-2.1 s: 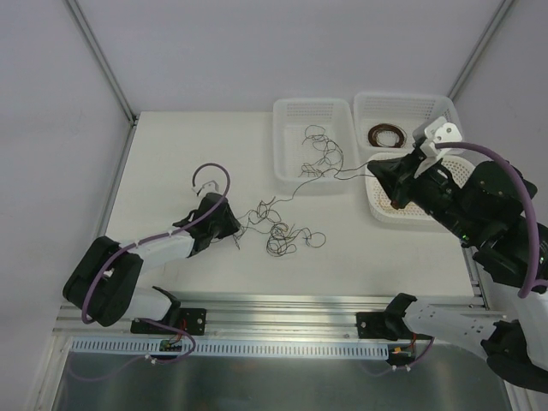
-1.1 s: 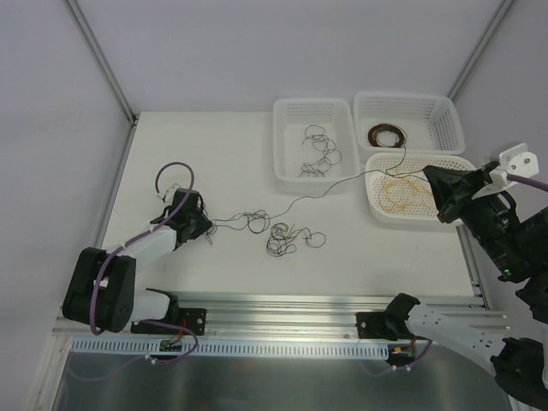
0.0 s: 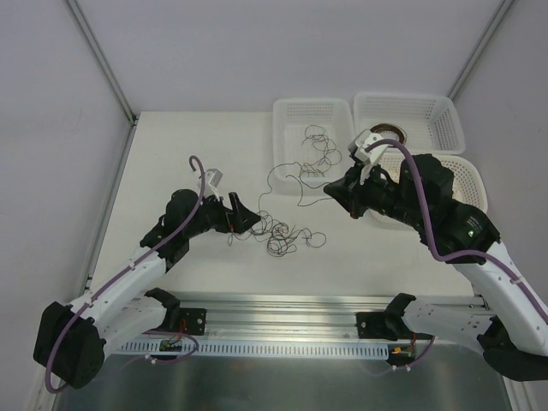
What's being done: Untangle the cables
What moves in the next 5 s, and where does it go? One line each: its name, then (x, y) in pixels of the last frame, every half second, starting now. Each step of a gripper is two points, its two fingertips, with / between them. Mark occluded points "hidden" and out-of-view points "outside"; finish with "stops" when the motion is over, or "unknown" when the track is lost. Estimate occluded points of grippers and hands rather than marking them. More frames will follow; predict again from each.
long thin black cable: (274, 202) (272, 201) (266, 200) (260, 198) (250, 198) (248, 189) (246, 186) (241, 181) (228, 181) (222, 191) (228, 204)
knotted thin black cable: (290, 239) (290, 239) (290, 239) (290, 239) (290, 239) (290, 239) (290, 239) (290, 239) (294, 243) (301, 245) (305, 245)
short thin black cable: (255, 225) (255, 225) (255, 224) (255, 223) (253, 222) (252, 220) (251, 219) (250, 220) (264, 225) (276, 235) (270, 240)
robot's left gripper: (239, 213)/(259, 216) (236, 216)/(255, 219) (260, 221)/(261, 221) (245, 175)/(246, 175) (241, 156)/(242, 156) (235, 140)/(236, 140) (234, 137)/(234, 137) (223, 127)/(224, 127) (146, 91)/(147, 91) (126, 83)/(127, 83) (188, 124)/(189, 123)
robot's right gripper: (326, 187)/(326, 187) (322, 188)/(322, 188) (315, 193)/(315, 193) (313, 203)/(314, 202) (299, 216)/(312, 206) (271, 219)/(281, 210) (253, 214)/(262, 209) (253, 212)/(253, 212) (281, 234)/(281, 234) (293, 232)/(300, 230) (294, 219)/(310, 210)

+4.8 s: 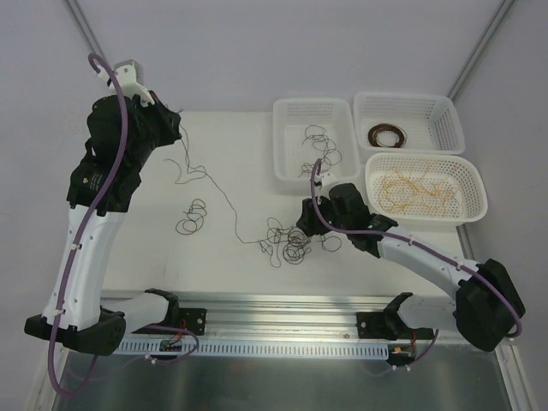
long thin black cable: (230, 204) (224, 204) (231, 197) (231, 215) (237, 217) (244, 212) (249, 210) (251, 208) (253, 210) (259, 195) (285, 179)
short thin black cable: (275, 239) (261, 242) (259, 245) (255, 243) (251, 234) (253, 230) (257, 229) (260, 229) (260, 232) (249, 248) (235, 243)
robot's left gripper: (177, 114)/(178, 114) (195, 128)/(195, 128) (201, 132)/(202, 132) (204, 152)/(213, 148) (193, 181)/(218, 180) (200, 196)/(223, 201) (237, 209)/(256, 218) (250, 198)/(267, 204) (264, 203)/(271, 204) (258, 223)/(262, 223) (236, 233)/(243, 231)
robot's right gripper: (297, 224)/(310, 218) (263, 226)/(277, 212) (224, 247)/(234, 236) (230, 231)/(230, 231) (235, 191)/(235, 191) (243, 190)/(243, 190) (247, 185)/(247, 185) (249, 180)/(249, 180) (248, 181)/(248, 181) (268, 144)/(268, 144) (309, 109)/(309, 109)

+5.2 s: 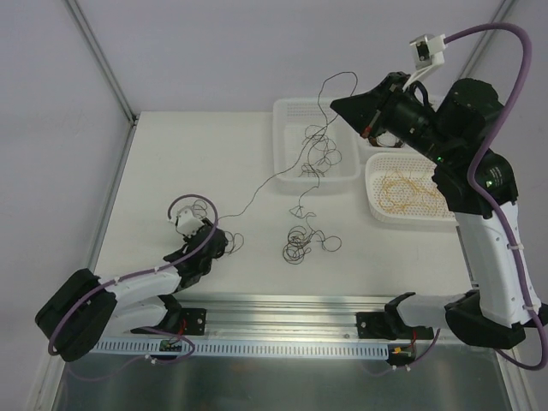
long thin black cable: (297, 171) (299, 174) (301, 190) (303, 211) (305, 216) (307, 224) (307, 224) (308, 214) (309, 203) (311, 173) (326, 169)
short thin black cable: (229, 241) (213, 228) (205, 224) stops
robot's left gripper: (214, 235)/(221, 230) (194, 237)/(203, 228) (195, 218)/(201, 215) (205, 218)/(231, 212) (200, 190)/(229, 185) (186, 184)/(217, 183) (179, 189)/(211, 188) stops
robot's right gripper: (334, 102)/(334, 102) (348, 108)/(348, 108) (328, 174)/(328, 174) (316, 187)/(316, 187) (291, 215)/(294, 213) (293, 217)/(311, 202) (296, 225)/(312, 213) (301, 215)/(301, 215) (311, 196)/(311, 196) (329, 113)/(329, 113) (339, 65)/(339, 65)

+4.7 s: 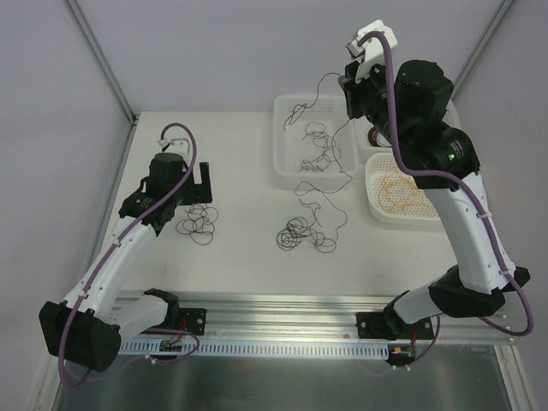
long thin black cable: (323, 165) (329, 173) (330, 187) (329, 188) (328, 189) (326, 178) (330, 159) (330, 144) (328, 138) (324, 141) (319, 152)
robot's right gripper: (342, 77)/(342, 77) (335, 91)/(336, 90) (335, 143)/(355, 137) (338, 197)/(356, 193) (332, 208)/(341, 207) (339, 195)/(339, 195) (349, 126)/(349, 126) (340, 76)/(340, 76) (337, 62)/(337, 62) (319, 120)/(319, 120) (318, 144)/(329, 145)

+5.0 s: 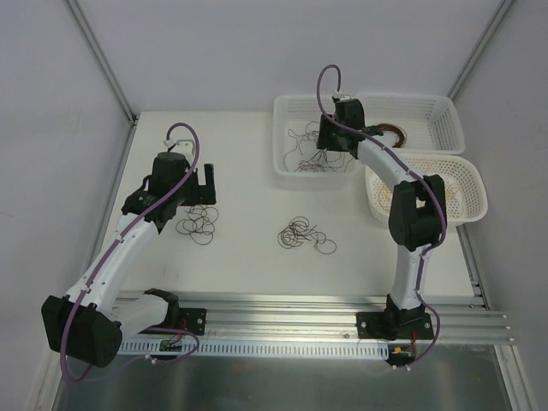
robot's left gripper: (183, 192)/(214, 192) (183, 192)/(214, 192) (183, 192)/(214, 192) (183, 192)/(215, 192) (183, 192)/(215, 192) (185, 193)/(216, 193) (185, 193)/(216, 193) (193, 195)/(223, 196) (245, 222)/(272, 227) (273, 234)/(294, 248) (290, 234)/(295, 240)
robot's right gripper: (318, 144)/(331, 145) (354, 132)/(365, 132) (357, 149)/(364, 150) (354, 148)/(354, 148) (318, 152)/(318, 152) (306, 169)/(308, 169) (306, 148)/(321, 146) (321, 190)/(340, 186) (325, 239)/(340, 236) (323, 245)/(333, 243) (322, 250)/(329, 249)

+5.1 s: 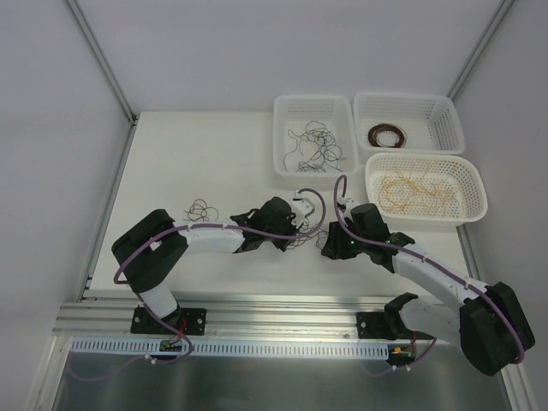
knotted thin black cable: (302, 235) (302, 231) (299, 232) (291, 228) (277, 213) (272, 186) (261, 207) (262, 224) (259, 221) stops
robot's left gripper: (294, 238)/(295, 239) (298, 234)/(298, 234) (295, 238)/(295, 238) (268, 225)/(268, 226) (210, 202)/(211, 202) (160, 165)/(161, 165) (156, 186)/(157, 185) (200, 197)/(201, 197) stops
robot's right gripper: (322, 252)/(329, 251) (318, 249)/(326, 247) (311, 242)/(320, 240) (318, 236)/(318, 236) (351, 210)/(351, 210) (400, 204)/(400, 204) (394, 217)/(394, 217) (336, 249)/(351, 245) (280, 231)/(289, 226) (267, 230)/(273, 227) (272, 227)/(272, 227)

